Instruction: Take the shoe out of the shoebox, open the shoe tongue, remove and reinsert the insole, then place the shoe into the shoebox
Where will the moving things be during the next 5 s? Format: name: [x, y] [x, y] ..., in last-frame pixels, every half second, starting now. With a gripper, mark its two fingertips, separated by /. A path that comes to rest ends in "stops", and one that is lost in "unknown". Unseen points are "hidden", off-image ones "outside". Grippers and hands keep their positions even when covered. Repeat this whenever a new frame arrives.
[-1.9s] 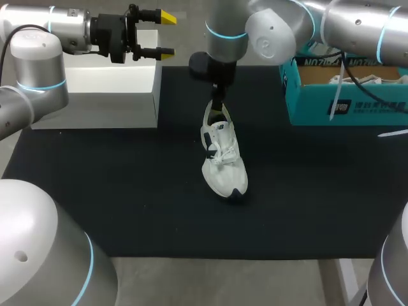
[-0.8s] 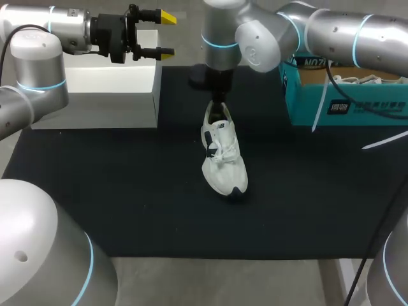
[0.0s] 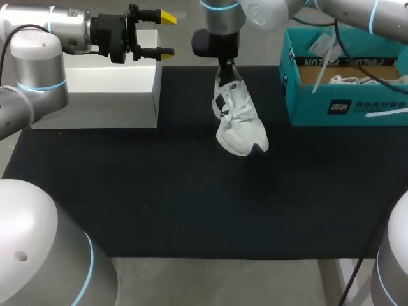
white sneaker: [239, 113] [252, 95] [270, 82] [296, 75] [321, 69] [337, 58] [336, 56] [379, 54] [381, 48] [373, 41] [362, 33]
right gripper: [226, 84]/[226, 79] [237, 62]/[237, 58] [254, 48]/[254, 43] [280, 42]/[280, 38] [306, 37]/[305, 32] [326, 25]/[325, 20] [327, 23]/[327, 18] [369, 23]/[369, 19] [383, 21]/[385, 18] [391, 19]/[394, 16] [396, 17]/[400, 15]

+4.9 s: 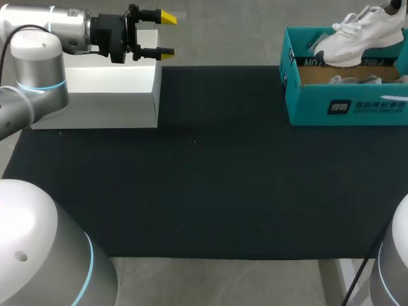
white sneaker: [363, 35] [358, 26] [356, 19] [354, 26] [355, 41] [355, 54] [354, 61] [354, 65] stops
left gripper: [177, 22]/[174, 55] [177, 22]/[174, 55] [177, 22]/[174, 55] [177, 22]/[174, 55] [177, 22]/[174, 55] [177, 22]/[174, 55] [177, 22]/[174, 55] [177, 22]/[174, 55] [177, 22]/[173, 55] [177, 23]/[172, 55] [167, 28]/[152, 52]
right gripper: [395, 17]/[400, 15] [398, 16]/[402, 15] [401, 16]/[405, 16] [401, 26]/[405, 26] [400, 41]/[405, 41] [399, 53]/[404, 53] [397, 61]/[402, 61] [394, 62]/[402, 62] [388, 53]/[405, 54] [383, 45]/[407, 46] [382, 53]/[407, 54]

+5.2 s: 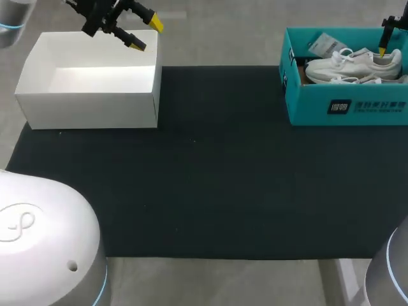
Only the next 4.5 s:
left gripper: [162, 31]/[142, 50] [155, 34]/[130, 43] [149, 37]/[120, 40] [148, 41]/[116, 48] [147, 46]/[112, 56] [147, 46]/[112, 61] [151, 30]/[125, 51] [141, 22]/[129, 47] [124, 23]/[135, 46] [105, 27]/[131, 45]
right gripper: [382, 58]/[407, 59] [382, 67]/[407, 68] [381, 72]/[407, 73] [379, 84]/[407, 85] [378, 95]/[407, 96] [374, 110]/[407, 111] [373, 113]/[407, 115] [372, 118]/[407, 119] [374, 118]/[407, 119] [382, 113]/[407, 115]

